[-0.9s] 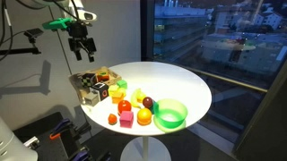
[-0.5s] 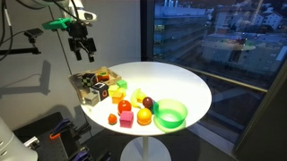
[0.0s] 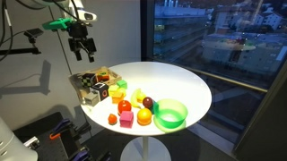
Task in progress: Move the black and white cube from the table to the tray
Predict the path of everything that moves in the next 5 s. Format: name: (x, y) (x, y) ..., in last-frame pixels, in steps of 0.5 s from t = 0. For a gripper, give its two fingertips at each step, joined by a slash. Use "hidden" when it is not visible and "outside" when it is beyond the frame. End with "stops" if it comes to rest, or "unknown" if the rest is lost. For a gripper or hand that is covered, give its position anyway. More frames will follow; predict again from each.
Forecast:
black and white cube: (100, 91) (100, 91) (100, 91) (100, 91) (100, 91) (100, 91) (100, 91) (100, 91) (100, 91) (100, 86) (98, 78)
gripper: (91, 62)/(80, 61) (95, 65)/(83, 63) (99, 71)/(87, 69) (102, 76)/(89, 74) (102, 81)/(90, 79) (102, 85)/(90, 82) (103, 87)/(91, 84) (104, 89)/(93, 86) (103, 89)/(96, 88) (101, 83)/(98, 83) (99, 75)/(97, 74)

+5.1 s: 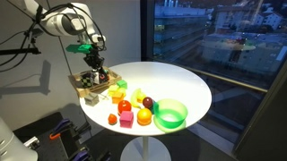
black and white cube: (98, 77) (96, 71) (96, 70) (95, 69) (97, 68) (102, 68) (95, 70) stops
gripper: (99, 73)/(96, 73) (96, 67)/(94, 67) (94, 64)/(92, 63) (95, 64)/(90, 63) (97, 63)/(88, 60) (98, 62)/(89, 60) (100, 63)/(91, 61) (102, 63)/(94, 61) (103, 61)/(95, 59) (104, 59)/(96, 57) (104, 55)/(95, 53)

